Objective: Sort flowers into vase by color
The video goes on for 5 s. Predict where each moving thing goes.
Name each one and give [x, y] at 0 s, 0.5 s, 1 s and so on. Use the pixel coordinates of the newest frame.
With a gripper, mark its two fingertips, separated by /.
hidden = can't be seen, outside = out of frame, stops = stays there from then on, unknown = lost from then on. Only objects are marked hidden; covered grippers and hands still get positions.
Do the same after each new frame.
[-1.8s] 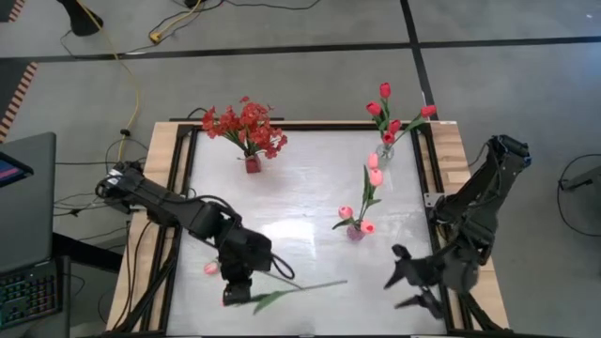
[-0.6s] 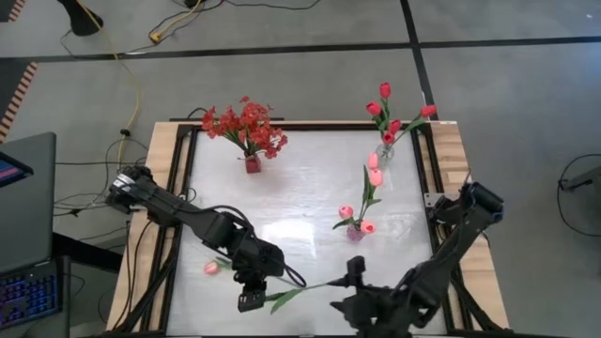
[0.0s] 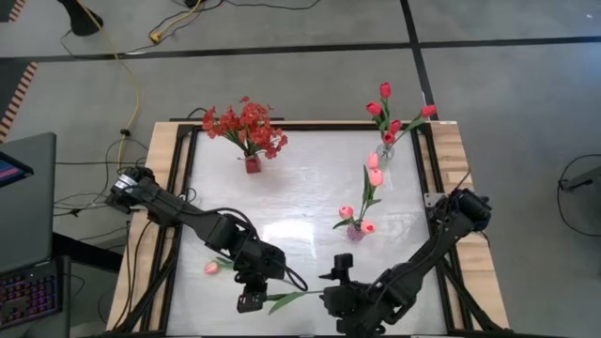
pink tulip: [294, 296] [294, 296] [299, 294] [320, 285] [362, 265] [389, 243] [392, 200] [387, 202] [373, 247] [360, 266] [351, 263]
robot's left gripper: [264, 300]/[264, 300] [264, 300]/[264, 300] [268, 293]/[267, 299] [280, 273]/[272, 288] [273, 237]/[267, 254] [278, 231]/[273, 248] [278, 233]/[273, 250] [294, 246]/[288, 263] [329, 260]/[322, 278] [352, 262]/[346, 281] [355, 253]/[349, 273]
robot's right gripper: [321, 295]/[321, 276] [320, 289]/[320, 281] [322, 288]/[322, 287] [346, 285]/[346, 284] [381, 267]/[381, 266] [391, 251]/[391, 249] [394, 209]/[394, 208] [384, 215]/[384, 214] [374, 254]/[374, 252] [362, 268]/[362, 266] [351, 256]/[351, 255]

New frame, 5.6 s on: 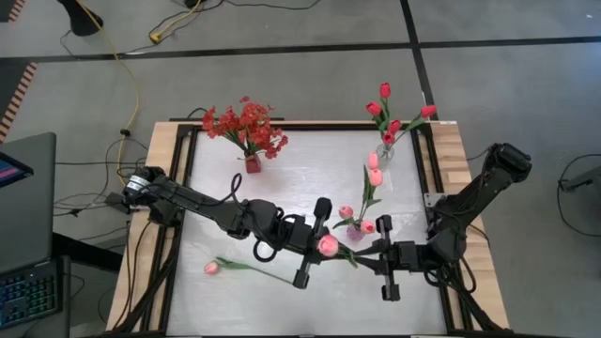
pink tulip: [342, 253] [332, 223] [322, 194] [312, 165] [329, 169] [339, 171] [344, 176] [344, 181] [345, 186] [346, 192] [350, 200]
robot's left gripper: [354, 257]/[353, 258] [343, 259]/[343, 259] [306, 211]/[306, 212] [320, 172]/[320, 172] [339, 180]/[339, 180] [346, 181]/[346, 181] [350, 186]/[350, 186] [351, 187]/[351, 187] [351, 192]/[351, 192] [351, 198]/[351, 198] [354, 205]/[354, 205]
robot's right gripper: [350, 257]/[350, 253] [358, 269]/[358, 249] [386, 286]/[383, 263] [391, 281]/[390, 257] [388, 277]/[389, 254] [390, 279]/[390, 256] [389, 279]/[389, 256] [389, 279]/[389, 256] [394, 282]/[393, 259] [404, 282]/[401, 259] [404, 282]/[401, 259]

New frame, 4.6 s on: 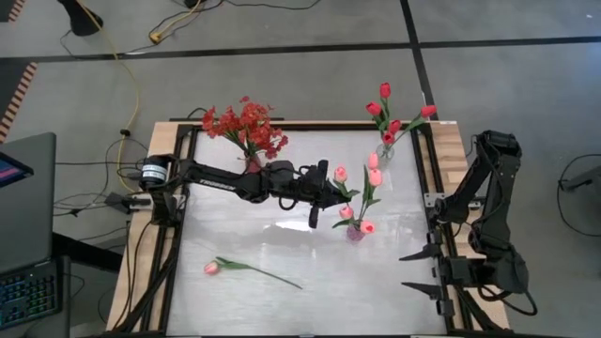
pink tulip: [347, 193] [351, 201] [351, 204] [351, 207] stops
pink and yellow tulip: [247, 270] [247, 270] [247, 270] [247, 270] [247, 270] [247, 270] [247, 270] [247, 270] [247, 270] [248, 270] [260, 268]
robot's left gripper: [351, 199]/[351, 200] [354, 205]/[354, 205] [354, 209]/[354, 209] [354, 208]/[354, 208] [356, 213]/[356, 216] [352, 213]/[349, 229] [308, 213]/[305, 231] [264, 249]/[260, 268] [262, 260]/[258, 278] [259, 268]/[256, 278] [264, 269]/[264, 269]
robot's right gripper: [404, 282]/[401, 259] [404, 282]/[401, 259] [404, 282]/[401, 259] [404, 282]/[401, 259] [404, 282]/[401, 259] [404, 283]/[401, 259] [404, 285]/[401, 262] [399, 282]/[397, 259] [393, 280]/[391, 257] [385, 269]/[384, 247] [374, 298]/[369, 278]

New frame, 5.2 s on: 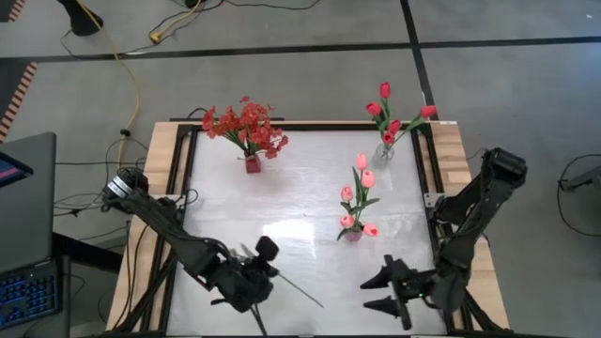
pink and yellow tulip: [268, 268] [289, 271] [305, 269] [310, 265] [311, 265] [310, 266] [306, 269] [325, 281] [366, 261] [389, 219] [398, 169]
robot's left gripper: [277, 271]/[277, 271] [309, 278]/[309, 278] [318, 283]/[318, 283] [324, 276]/[324, 276] [324, 276]/[324, 276] [324, 278]/[323, 279] [316, 292]/[309, 295] [284, 290]/[277, 304] [264, 258]/[259, 274] [265, 242]/[263, 257] [272, 220]/[272, 234]
robot's right gripper: [364, 305]/[361, 287] [335, 301]/[336, 289] [329, 298]/[330, 285] [328, 297]/[329, 284] [327, 293]/[328, 287] [328, 290]/[328, 290] [328, 291]/[328, 290] [343, 299]/[343, 298] [390, 267]/[390, 266] [397, 225]/[397, 225] [402, 198]/[402, 198]

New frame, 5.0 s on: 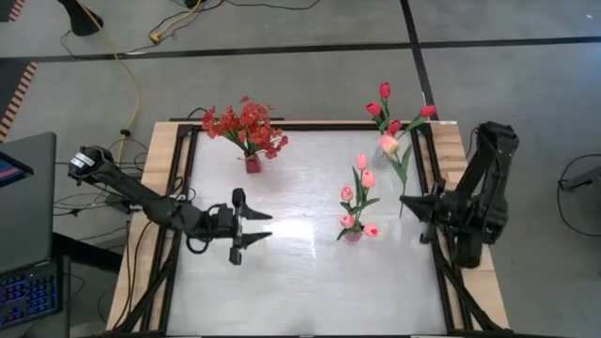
pink and yellow tulip: [398, 169] [396, 167] [396, 166] [395, 171] [387, 169] [384, 169] [380, 170] [378, 169] [377, 170] [374, 177] [366, 182]
robot's right gripper: [402, 198]/[402, 198] [394, 198]/[394, 197] [399, 192]/[399, 192] [397, 199]/[397, 199] [384, 204]/[384, 203] [376, 200]/[376, 199] [370, 199]/[370, 199] [371, 198]/[371, 198] [369, 197]/[369, 197] [364, 203]/[364, 203] [361, 207]/[361, 207]

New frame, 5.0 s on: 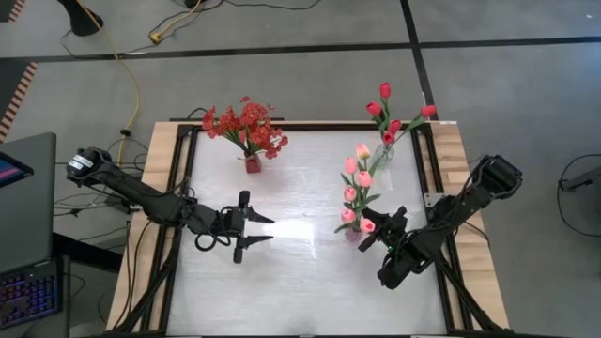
pink tulip: [353, 211] [356, 217] [340, 212] [324, 207] [311, 204] [300, 203] stops
pink and yellow tulip: [366, 182] [363, 184] [345, 189] [326, 193] [315, 194] [309, 192] stops
pink glass vase with tulips: [354, 232] [357, 231] [354, 229] [351, 226] [347, 225] [342, 224] stops
robot's left gripper: [275, 223]/[274, 236] [275, 223]/[274, 237] [275, 223]/[274, 236] [275, 223]/[274, 237] [275, 223]/[274, 236] [271, 225]/[270, 238] [266, 231]/[266, 243] [265, 233]/[264, 245] stops
robot's right gripper: [361, 207]/[361, 207] [361, 208]/[362, 207] [363, 212]/[367, 207] [361, 222]/[368, 211] [355, 233]/[361, 223] [338, 241]/[343, 229] [326, 232]/[331, 221] [321, 225]/[327, 214] [326, 224]/[333, 213] stops

